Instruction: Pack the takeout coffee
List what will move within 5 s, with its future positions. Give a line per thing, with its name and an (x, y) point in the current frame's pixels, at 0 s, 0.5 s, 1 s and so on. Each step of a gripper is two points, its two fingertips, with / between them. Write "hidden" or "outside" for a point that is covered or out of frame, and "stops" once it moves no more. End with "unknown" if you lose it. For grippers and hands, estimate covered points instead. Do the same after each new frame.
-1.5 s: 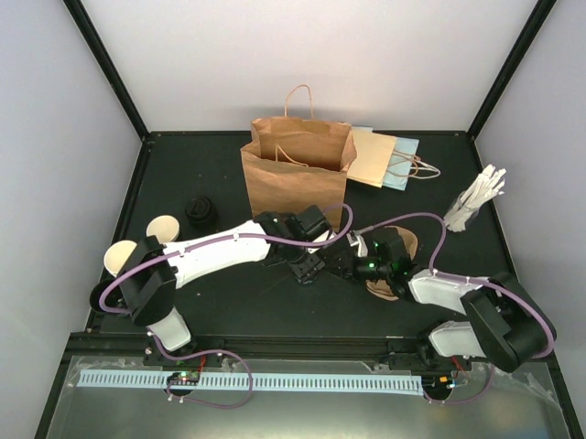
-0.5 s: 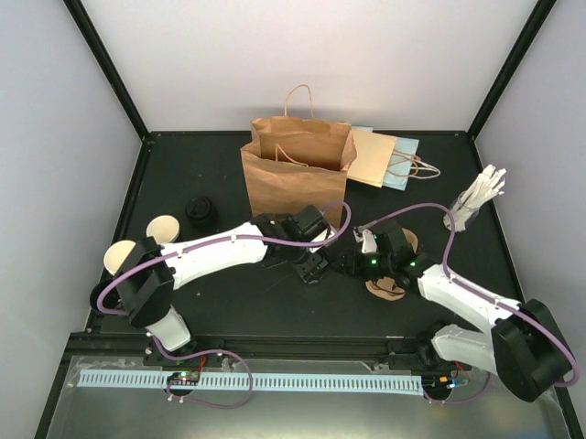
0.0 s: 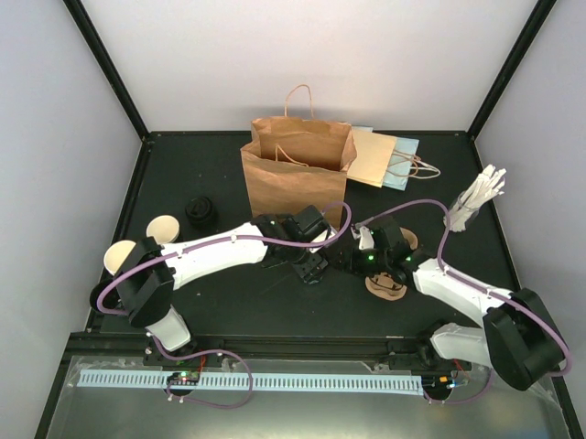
black lidded coffee cup: (311, 270) (311, 270) (311, 270) (307, 270) (299, 271) (287, 288) (283, 303) (286, 310) (295, 319) stops
left gripper: (306, 282)/(327, 269) (306, 282)/(327, 269) (307, 282)/(328, 269) (308, 283)/(327, 269) (310, 284)/(326, 268) (310, 281)/(326, 263) (298, 281)/(310, 262) (264, 293)/(268, 272) (264, 296)/(268, 286) (276, 325)/(284, 309) (278, 327)/(287, 310)
right gripper: (330, 264)/(331, 256) (331, 263)/(332, 255) (333, 262)/(334, 254) (338, 264)/(340, 255) (346, 267)/(348, 259) (349, 267)/(351, 259) (346, 268)/(347, 260) (336, 273)/(335, 264) (327, 265)/(322, 254) (317, 320)/(309, 302) (310, 328)/(303, 308)

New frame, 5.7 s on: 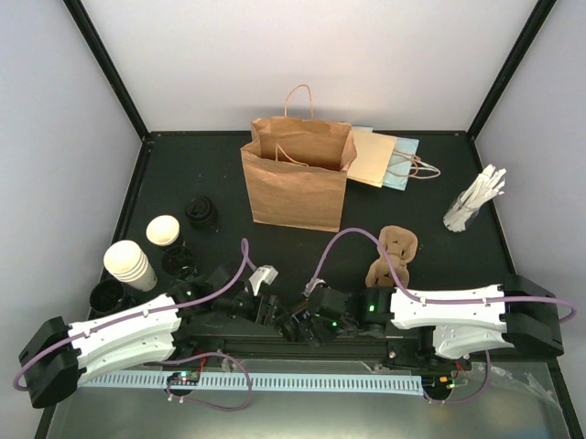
black lidded coffee cup: (298, 321) (297, 321) (297, 314) (297, 314) (297, 315) (298, 317) (300, 318) (299, 317) (298, 316) (296, 315) (292, 301)
left gripper: (281, 327)/(289, 311) (281, 323)/(288, 307) (286, 309)/(291, 295) (279, 305)/(284, 293) (270, 304)/(274, 294) (266, 304)/(269, 295) (269, 304)/(272, 296) (263, 301)/(264, 293) (260, 299)/(261, 291) (260, 296)/(261, 289) (264, 279)/(265, 272)
right gripper: (300, 336)/(293, 313) (298, 334)/(290, 312) (307, 318)/(298, 297) (308, 320)/(299, 298) (306, 327)/(299, 303) (305, 332)/(298, 307) (306, 334)/(296, 309) (304, 333)/(294, 309) (302, 332)/(292, 308) (300, 330)/(291, 306) (291, 316)/(291, 288)

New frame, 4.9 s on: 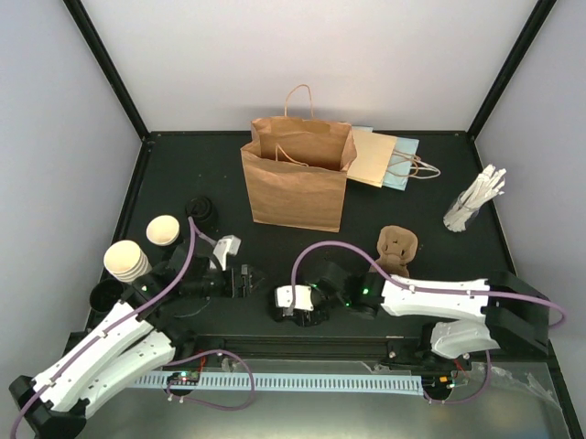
black lidded coffee cup: (293, 305) (291, 285) (292, 278) (292, 277) (291, 277) (291, 277) (280, 268) (276, 265) (280, 266) stops
left gripper: (263, 283)/(264, 275) (277, 280)/(282, 263) (289, 286)/(296, 264) (292, 287)/(301, 266) (292, 289)/(303, 268) (292, 290)/(304, 270) (276, 280)/(295, 267) (269, 275)/(291, 267) (272, 276)/(294, 267) (273, 273)/(295, 265) (274, 269)/(296, 261)
right gripper: (292, 319)/(291, 292) (290, 299)/(299, 276) (291, 292)/(303, 272) (290, 292)/(303, 272) (290, 292)/(303, 272) (290, 292)/(303, 273) (291, 294)/(307, 279) (306, 292)/(311, 280) (318, 291)/(314, 279) stops

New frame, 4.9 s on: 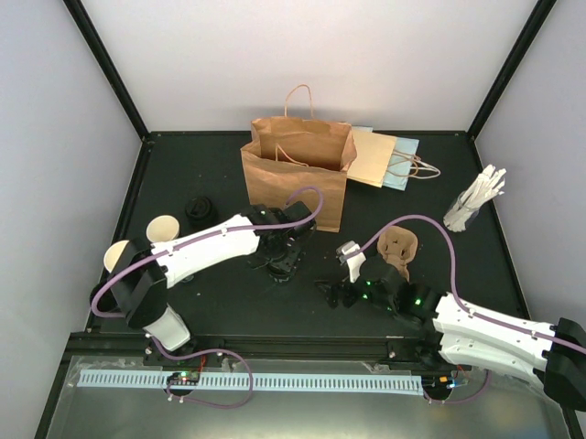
left gripper: (274, 270)/(296, 262) (276, 266)/(298, 258) (273, 268)/(289, 256) (267, 271)/(275, 256) (261, 275)/(261, 256) (264, 283)/(265, 270) (265, 278)/(265, 268) (265, 275)/(264, 265) stops
right gripper: (320, 292)/(315, 281) (320, 292)/(316, 281) (316, 287)/(311, 275) (310, 280)/(304, 265) (304, 273)/(296, 255) (291, 275)/(281, 255) (280, 278)/(270, 258) stops

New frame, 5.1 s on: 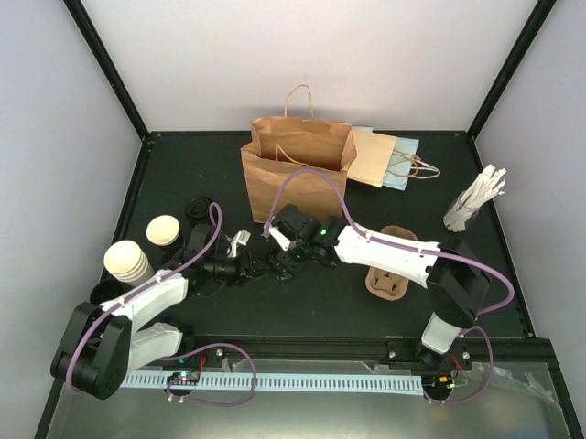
black lidded coffee cup: (281, 263) (282, 262) (285, 262) (299, 270) (315, 265) (335, 258) (352, 253) (364, 241) (379, 220) (383, 206) (365, 201)
open brown paper bag: (298, 174) (298, 174) (298, 174) (298, 174) (298, 174) (298, 174) (298, 174) (297, 174) (294, 178) (287, 190) (288, 203)
left gripper: (269, 273)/(267, 262) (272, 273)/(271, 263) (266, 272)/(264, 262) (252, 256)/(250, 246) (241, 241)/(240, 233) (256, 182)/(256, 171) (268, 143)/(269, 131) (263, 146)/(266, 138) (254, 161)/(257, 156) (250, 194)/(251, 189) (250, 225)/(251, 220)
right gripper: (279, 278)/(268, 258) (281, 277)/(270, 257) (285, 276)/(273, 256) (298, 284)/(285, 262) (315, 281)/(303, 256) (335, 274)/(326, 248) (352, 269)/(343, 242) (362, 257)/(358, 229) (374, 237)/(380, 207) (377, 221)/(392, 191) (362, 217)/(379, 186)

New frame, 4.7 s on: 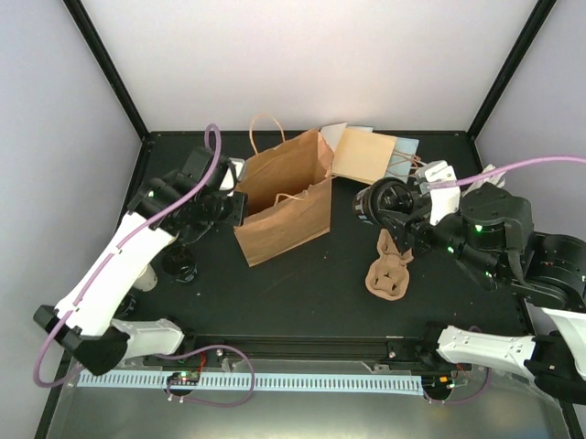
black lidded coffee cup: (380, 202) (353, 200) (339, 213) (325, 227) (316, 240) stops
open brown paper bag: (284, 197) (292, 209) (292, 221) (292, 232) (296, 248) (301, 257) (301, 255) (300, 255) stops
second black lidded coffee cup: hidden (268, 234) (269, 238) (270, 241) (272, 248) stops
left gripper: (248, 211)/(249, 207) (251, 237)/(252, 232) (249, 241)/(250, 236) (248, 245)/(248, 241) (240, 244)/(245, 232) (240, 240)/(255, 217) (248, 238)/(269, 213) (254, 234)/(277, 211) (271, 256)/(295, 236) (265, 248)/(290, 229) (264, 246)/(285, 230)
right gripper: (374, 217)/(392, 187) (353, 217)/(367, 185) (338, 230)/(350, 199) (323, 244)/(332, 213) (316, 257)/(322, 226) (318, 260)/(324, 230) (318, 258)/(324, 229) (318, 257)/(324, 228) (318, 255)/(325, 226) (319, 253)/(326, 224) (314, 258)/(324, 229)

